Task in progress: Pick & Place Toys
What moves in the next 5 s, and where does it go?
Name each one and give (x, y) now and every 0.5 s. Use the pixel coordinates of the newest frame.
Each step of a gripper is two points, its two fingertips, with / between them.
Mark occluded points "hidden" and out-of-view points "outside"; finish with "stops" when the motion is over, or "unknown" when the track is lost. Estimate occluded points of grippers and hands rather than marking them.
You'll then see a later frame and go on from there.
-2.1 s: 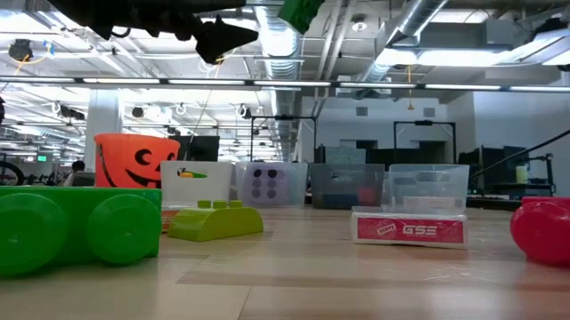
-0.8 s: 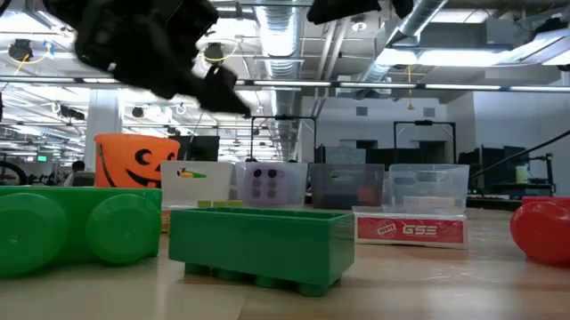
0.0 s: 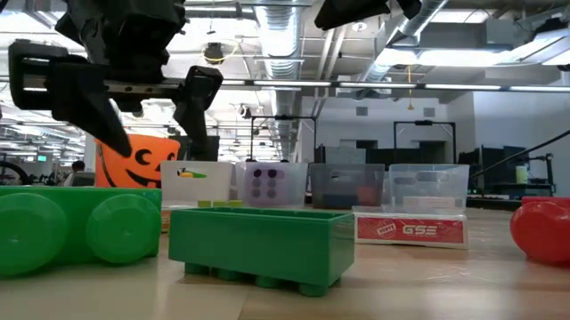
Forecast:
large green two-stud block: (62, 228) (62, 228) (62, 228) (62, 228) (66, 228) (91, 226) (118, 225) (117, 225) (115, 226) (111, 227) (102, 227)
lime curved brick: (216, 221) (216, 221) (216, 221) (216, 221) (216, 221) (221, 221) (230, 220) stops
robot's left gripper: (202, 148)/(131, 156) (232, 128)/(161, 136) (223, 131)/(158, 114) (128, 117)/(9, 72) (113, 208)/outside (144, 210)/(89, 218) (160, 191)/(115, 184) (182, 189)/(130, 197) (186, 223)/(132, 238) (199, 190)/(178, 193) (192, 41)/(199, 39)
robot's right gripper: (318, 26)/(321, 28) (318, 28)/(321, 29) (324, 24)/(327, 26) (324, 22)/(327, 24) outside/(341, 3) outside outside outside (325, 21)/(328, 24) stops

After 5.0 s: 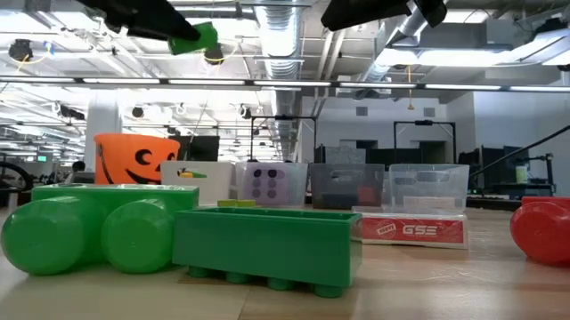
large green two-stud block: (102, 227) (102, 227) (102, 227) (102, 227) (102, 227) (102, 227) (102, 227) (107, 226) (166, 220) (228, 177) (255, 116)
small green block: (192, 38) (199, 83) (196, 153) (194, 175) stops
lime curved brick: (234, 220) (234, 220) (234, 220) (234, 220) (234, 220) (234, 220) (234, 220) (234, 220) hidden hidden (252, 219)
robot's left gripper: (192, 41)/(199, 39) (195, 83)/(204, 83) (196, 122)/(211, 125) (240, 114)/(241, 90) (203, 27)/outside (149, 84)/(62, 25) (153, 181)/(10, 159) (141, 244)/(21, 276) (166, 235)/(103, 251) (217, 222)/(211, 221) (251, 111)/(249, 96)
robot's right gripper: (326, 25)/(329, 27) outside/(317, 3) outside/(320, 2) outside outside outside outside outside outside outside outside

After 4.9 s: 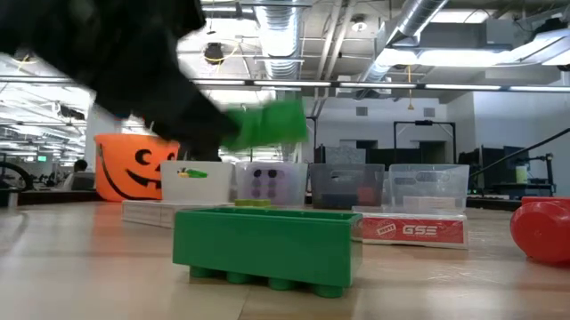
large green two-stud block: (262, 124) (226, 84) (200, 94) (202, 131) (196, 178) stops
robot's left gripper: (244, 151)/(241, 140) (216, 65)/(221, 64) (179, 100)/(189, 104) (186, 123)/(200, 123) (211, 143)/(222, 130) (240, 20)/outside (242, 7)/outside (240, 4)/outside (244, 9)/outside stops

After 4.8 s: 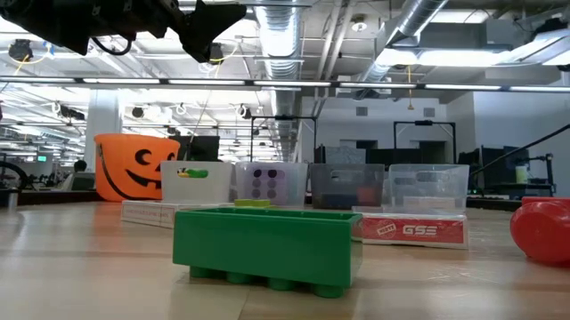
large red three-stud block: (563, 231) (563, 231) (563, 231) (563, 231) (563, 231) (555, 231) (548, 231) (543, 230) (543, 230) (542, 230) (538, 228)

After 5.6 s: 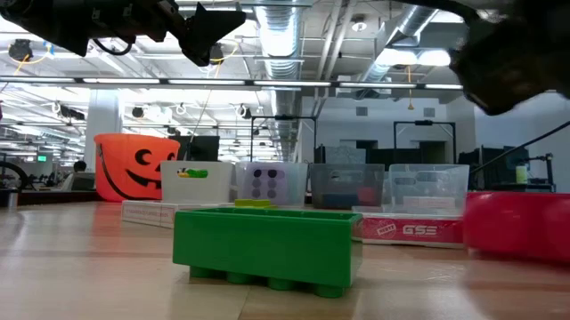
large red three-stud block: (533, 226) (525, 225) (517, 224) (509, 223) (509, 223) (509, 223) (508, 224) (505, 217) (503, 209) (497, 196) (469, 171)
red and white card box: (410, 228) (394, 226) (379, 225) (363, 223) (363, 223) (363, 223) (363, 223) (363, 223) (363, 223) (363, 223) (356, 222)
robot's left gripper: (244, 16)/outside (251, 15)/outside (251, 65)/(252, 27) (250, 70)/(248, 33) (248, 68)/(242, 28) (249, 66)/(241, 30) stops
robot's right gripper: outside (525, 177)/(535, 181) (457, 122)/(461, 124) (495, 111)/(521, 127) (510, 106)/(549, 133) (520, 179)/outside (496, 212)/(558, 226) (541, 241)/outside (559, 232)/outside (537, 206)/(540, 207) (514, 204)/(515, 204)

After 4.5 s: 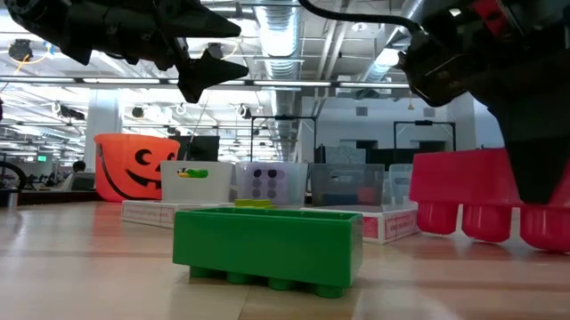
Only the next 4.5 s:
large red three-stud block: (497, 196) (469, 171) (416, 92) (333, 38) (276, 18) (256, 10) (245, 5) (244, 8) (224, 64) (208, 84)
robot's left gripper: (248, 71)/(240, 34) (248, 70)/(240, 34) (255, 62)/(251, 32) (250, 44)/outside (248, 41)/outside (250, 28)/outside (247, 13)/outside outside (232, 48)/(221, 32) (222, 76)/(223, 74)
robot's right gripper: (537, 206)/(540, 207) (514, 204)/(515, 204) (419, 98)/(419, 98) (339, 42)/(339, 42) (275, 26)/(276, 26) (256, 15)/(256, 15) outside (239, 1)/(243, 7) outside/(254, 8) (250, 0)/(256, 10)

